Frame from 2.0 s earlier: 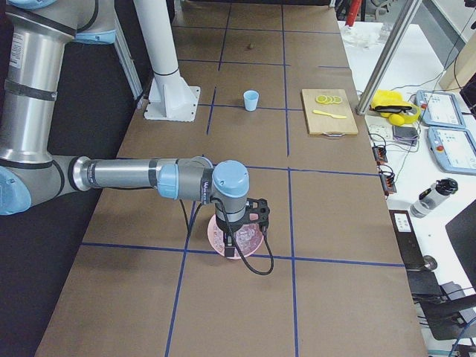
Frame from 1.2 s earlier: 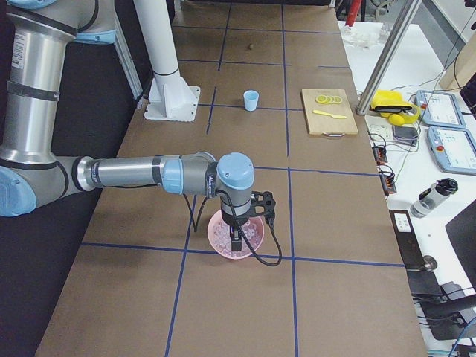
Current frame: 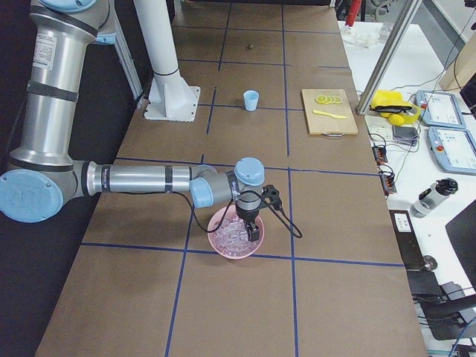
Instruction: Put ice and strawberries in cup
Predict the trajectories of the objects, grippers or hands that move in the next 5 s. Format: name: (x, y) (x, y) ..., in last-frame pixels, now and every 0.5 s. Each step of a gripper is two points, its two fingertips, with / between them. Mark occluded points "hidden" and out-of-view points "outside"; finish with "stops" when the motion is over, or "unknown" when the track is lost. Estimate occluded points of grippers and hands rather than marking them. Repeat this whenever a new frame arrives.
clear ice cube: (248, 242) (248, 242) (248, 242) (248, 242) (248, 242) (251, 228) (253, 214) (252, 181) (249, 138) (246, 99) (247, 94)
robot's right gripper: (242, 218)/(251, 239) (241, 221)/(250, 241) (240, 223)/(248, 241) (239, 224)/(247, 241) (238, 228)/(245, 243) (242, 231)/(244, 236) (247, 219)/(249, 224) (258, 171)/(258, 176) (256, 126)/(256, 130) (246, 94)/(246, 97) (244, 86)/(243, 88)

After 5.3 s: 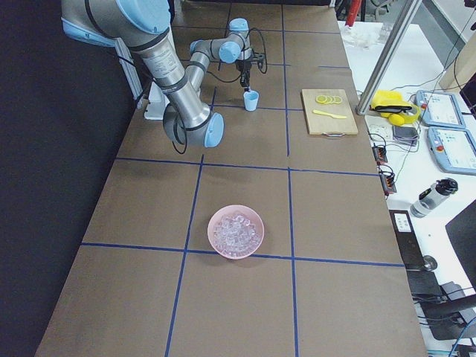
robot's right gripper: (247, 88)/(247, 91) (250, 90)/(250, 93) (249, 90)/(247, 96) (250, 84)/(247, 95) (256, 102)/(258, 115) (256, 140)/(264, 155) (243, 177)/(255, 195) (232, 204)/(244, 224) (229, 220)/(238, 239) (232, 218)/(241, 235) (233, 217)/(240, 232)

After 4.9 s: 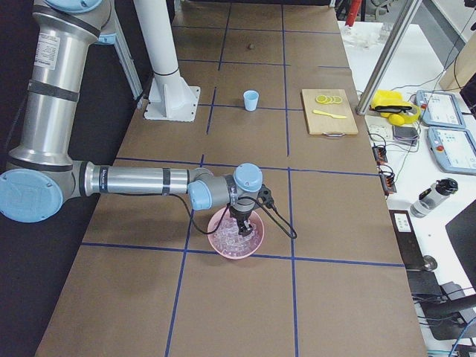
clear ice cube: (242, 236) (242, 236) (242, 236) (242, 236) (243, 229) (245, 222) (254, 198) (262, 155) (264, 117) (257, 103) (250, 90)
robot's right gripper: (233, 217)/(241, 233) (232, 218)/(239, 233) (230, 220)/(238, 234) (230, 222)/(237, 235) (232, 226)/(235, 231) (235, 220)/(237, 225) (247, 195)/(249, 200) (268, 149)/(270, 154) (262, 107)/(262, 111) (251, 86)/(251, 89) (249, 86)/(249, 88)

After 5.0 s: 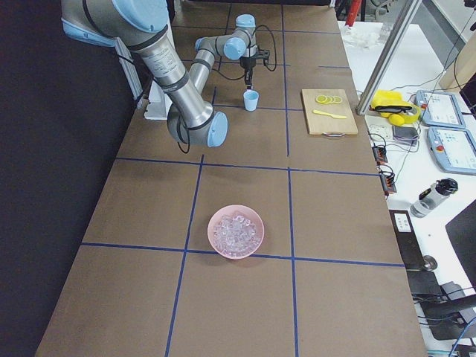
robot's right gripper: (250, 86)/(249, 89) (250, 90)/(249, 93) (249, 87)/(248, 95) (254, 85)/(253, 96) (256, 105)/(258, 117) (251, 139)/(258, 154) (237, 181)/(248, 199) (231, 216)/(243, 234) (231, 231)/(240, 250) (228, 232)/(237, 250) (226, 232)/(234, 248)

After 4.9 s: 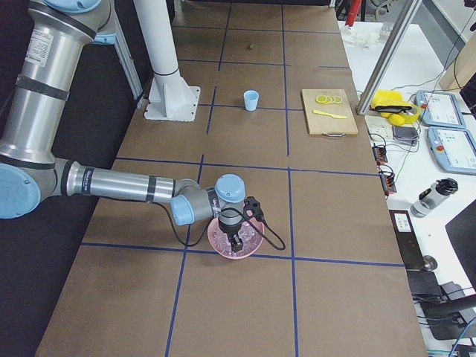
clear ice cube: (234, 247) (234, 247) (234, 247) (234, 246) (235, 243) (244, 213) (256, 170) (267, 130) (261, 116) (254, 102) (249, 91)
robot's right gripper: (226, 232)/(234, 249) (226, 233)/(233, 248) (226, 235)/(232, 248) (226, 238)/(230, 246) (227, 237)/(229, 242) (240, 214)/(243, 219) (261, 166)/(264, 171) (262, 124)/(264, 127) (258, 93)/(259, 96) (252, 86)/(252, 89) (247, 88)/(248, 91)

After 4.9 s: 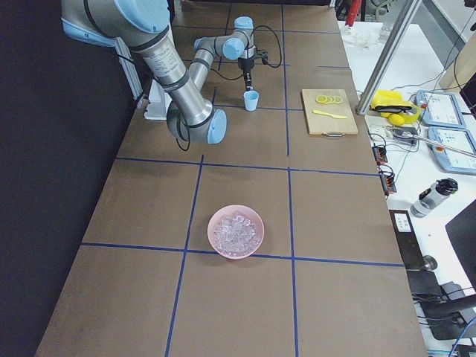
robot's left gripper: outside/(250, 1) outside/(250, 1) outside/(250, 1) outside/(252, 0) outside outside outside outside/(262, 3) (257, 14)/(255, 20) (251, 29)/(250, 36) (250, 36)/(248, 43)
robot's right gripper: (248, 88)/(248, 91) (247, 87)/(248, 92) (249, 81)/(251, 91) (264, 89)/(268, 100) (280, 120)/(289, 134) (275, 166)/(286, 185) (249, 220)/(258, 245) (244, 241)/(250, 268) stops

